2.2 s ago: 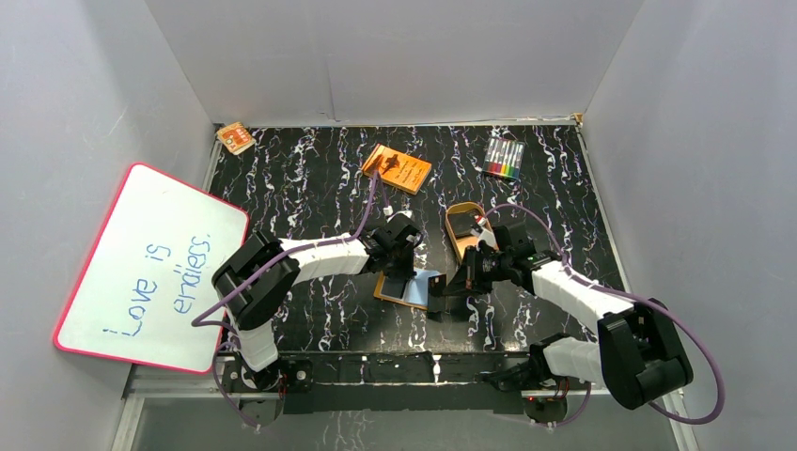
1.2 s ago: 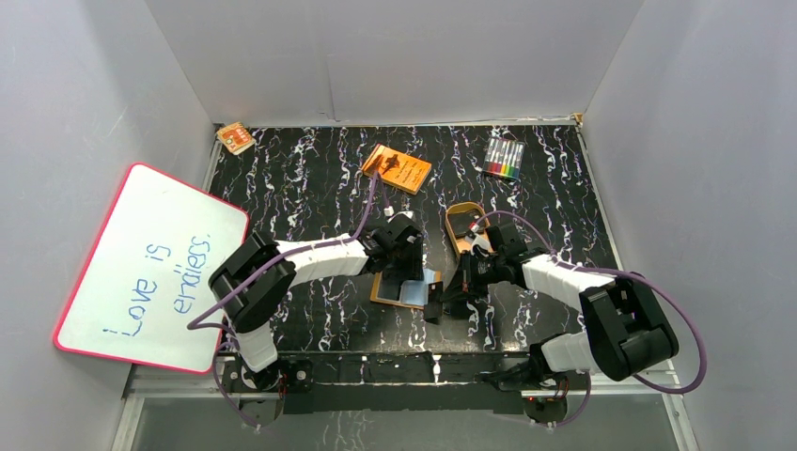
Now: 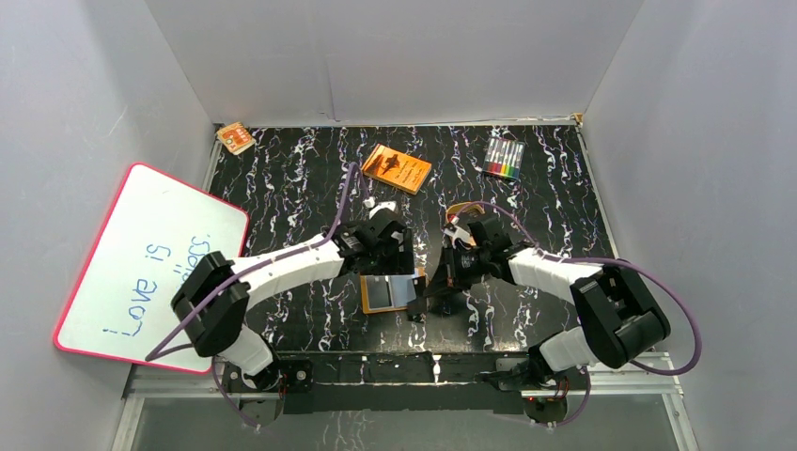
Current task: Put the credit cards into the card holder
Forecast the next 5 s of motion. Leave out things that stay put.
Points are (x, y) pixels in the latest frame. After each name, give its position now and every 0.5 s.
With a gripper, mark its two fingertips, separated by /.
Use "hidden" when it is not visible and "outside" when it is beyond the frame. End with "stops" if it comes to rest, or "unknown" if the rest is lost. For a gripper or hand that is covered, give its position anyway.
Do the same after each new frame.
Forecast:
black credit card: (417, 298) (405, 297) (395, 293) (402, 278) (398, 281) (398, 284) (399, 285) (396, 289) (392, 292) stops
robot's left gripper: (383, 270)/(412, 269) (365, 282)/(394, 278) (365, 280)/(393, 276) (345, 287)/(366, 280) (348, 290)/(365, 284) (349, 289)/(366, 284) (347, 290)/(363, 284) (349, 289)/(363, 284) (352, 288)/(364, 284) stops
robot's right gripper: (424, 293)/(424, 293) (408, 294)/(408, 294) (400, 291)/(400, 291) (409, 277)/(409, 277) (405, 279)/(405, 279) (407, 285)/(407, 285) (406, 282)/(406, 282) (404, 286)/(404, 286) (400, 290)/(400, 290) stops

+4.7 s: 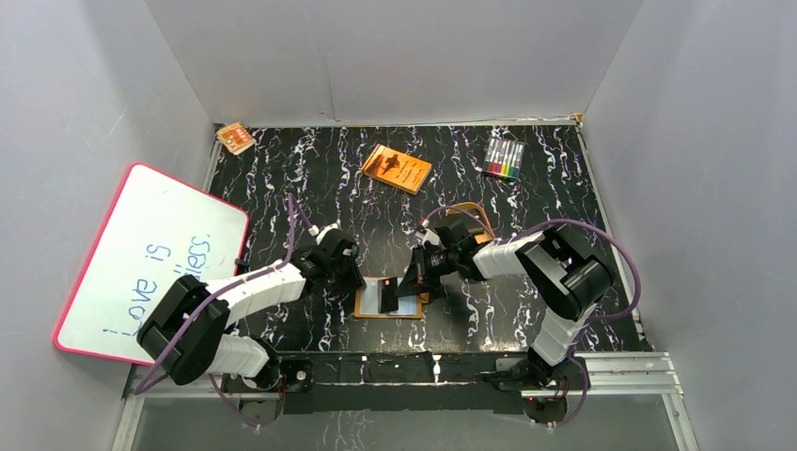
orange card holder: (390, 298) (390, 299) (389, 300) (388, 302) (392, 302) (395, 299) (403, 295) (410, 290) stops
robot's left gripper: (356, 287)/(365, 284) (357, 287)/(364, 284) (358, 287)/(364, 285) (358, 288)/(364, 285) (354, 292)/(362, 288) (356, 297)/(360, 295) (354, 300)/(357, 298) (351, 298)/(354, 296) (340, 285)/(362, 277) stops
robot's right gripper: (396, 293)/(396, 293) (398, 295)/(398, 295) (392, 298)/(392, 298) (382, 299)/(382, 299) (380, 298)/(388, 302) (376, 296)/(384, 299) (382, 292)/(396, 293) (391, 277)/(410, 276) (465, 214)/(482, 219) (466, 226)/(478, 241) (462, 225)/(471, 241)

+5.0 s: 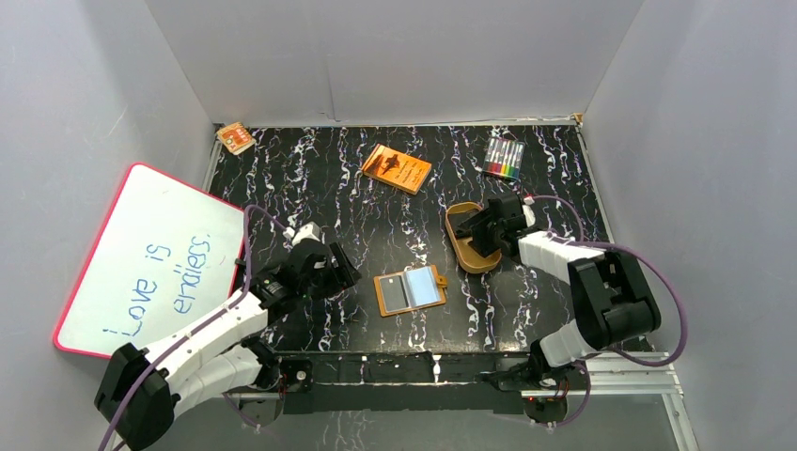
black credit card: (464, 223) (464, 223) (464, 223) (463, 223) (464, 223) (466, 220) (462, 252) (462, 275) (463, 278) (456, 290) (446, 295)
robot's left gripper: (337, 285)/(360, 275) (335, 288)/(358, 277) (335, 289)/(357, 278) (335, 288)/(357, 278) (335, 288)/(357, 278) (331, 285)/(354, 275) (368, 274)/(396, 271) (396, 276)/(425, 276) (404, 276)/(424, 277) (404, 277)/(411, 277) (406, 277)/(409, 277)
robot's right gripper: (462, 225)/(471, 242) (463, 225)/(468, 234) (465, 229)/(468, 234) (467, 227)/(468, 229) (468, 226)/(468, 226) (476, 202)/(476, 202) (466, 258)/(466, 258) (467, 284)/(467, 284) (468, 285)/(468, 285) (461, 294)/(461, 294) (452, 303)/(452, 303)

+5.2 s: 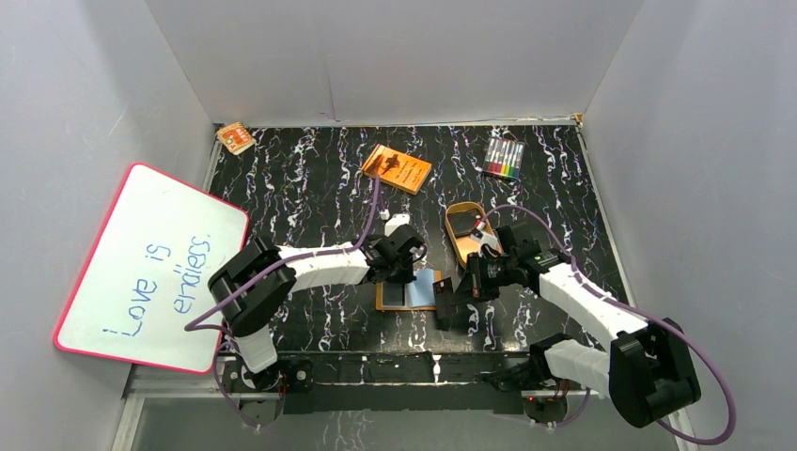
orange card holder: (410, 290) (410, 290) (409, 290) (406, 292) (396, 297) (396, 298) (395, 297) (384, 301) stops
black credit card: (392, 289) (392, 289) (392, 289) (390, 290) (380, 298) (380, 299) (378, 301) (368, 307) stops
black credit card: (443, 297) (440, 297) (439, 298) (432, 303) (428, 301) (419, 300) (403, 301) (390, 302) (384, 302) (387, 295) (384, 294)
robot's left gripper: (406, 277)/(409, 277) (406, 277)/(409, 277) (406, 277)/(409, 277) (405, 278)/(408, 278) (388, 283)/(403, 283) (380, 277)/(402, 276) (355, 281)/(380, 277) (351, 281)/(376, 275) (349, 291)/(368, 286) (345, 303)/(356, 300) (341, 303)/(354, 300)
robot's right gripper: (450, 302)/(450, 302) (447, 301)/(447, 301) (446, 301)/(446, 301) (438, 306)/(438, 306) (434, 304)/(434, 304) (423, 301)/(423, 301) (410, 304)/(410, 304) (396, 304)/(396, 304) (391, 304)/(391, 304) (394, 296)/(394, 296) (391, 296)/(391, 296)

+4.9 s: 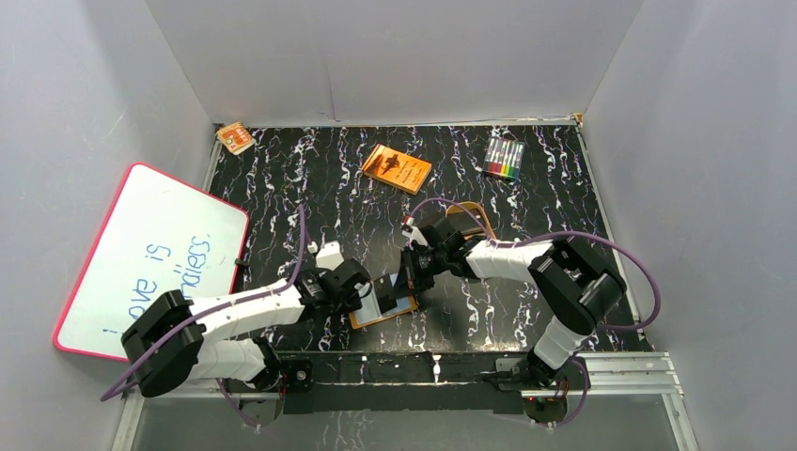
orange card holder: (382, 300) (382, 300) (382, 301) (382, 302) (381, 303) (381, 304) (383, 303) (386, 302) (393, 298) (397, 296) (398, 295)
black credit card: (366, 306) (366, 306) (365, 306) (364, 306) (364, 306) (364, 306) (366, 306) (368, 305) (377, 305) (383, 303) (384, 300)
robot's left gripper: (342, 303)/(355, 300) (335, 305)/(346, 302) (337, 309)/(343, 307) (339, 308)/(343, 307) (339, 308)/(343, 307) (340, 308)/(344, 307) (345, 307)/(347, 306) (344, 307)/(347, 306) (349, 300)/(351, 299) (355, 290)/(358, 289) (351, 288)/(358, 286)
robot's right gripper: (391, 296)/(391, 296) (389, 297)/(389, 297) (386, 299)/(386, 299) (385, 302)/(385, 302) (380, 305)/(380, 305) (372, 304)/(381, 307) (368, 305)/(377, 307) (362, 307)/(374, 309) (368, 298)/(396, 298) (379, 288)/(409, 289) (403, 273)/(422, 274)

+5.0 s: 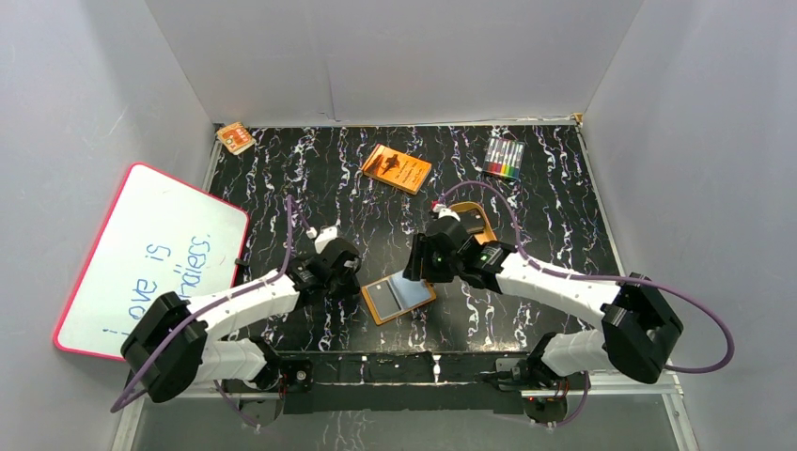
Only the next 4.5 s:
robot's left gripper: (351, 288)/(358, 285) (363, 284)/(369, 282) (355, 268)/(367, 264) (333, 281)/(351, 273) (331, 285)/(348, 276) stops
robot's right gripper: (405, 273)/(423, 274) (429, 282)/(448, 284) (464, 237)/(478, 248) (468, 219)/(479, 235) (464, 218)/(473, 234) (465, 224)/(469, 231) (465, 227)/(468, 233) (462, 227)/(469, 238) (465, 231)/(468, 236) (467, 228)/(467, 228)

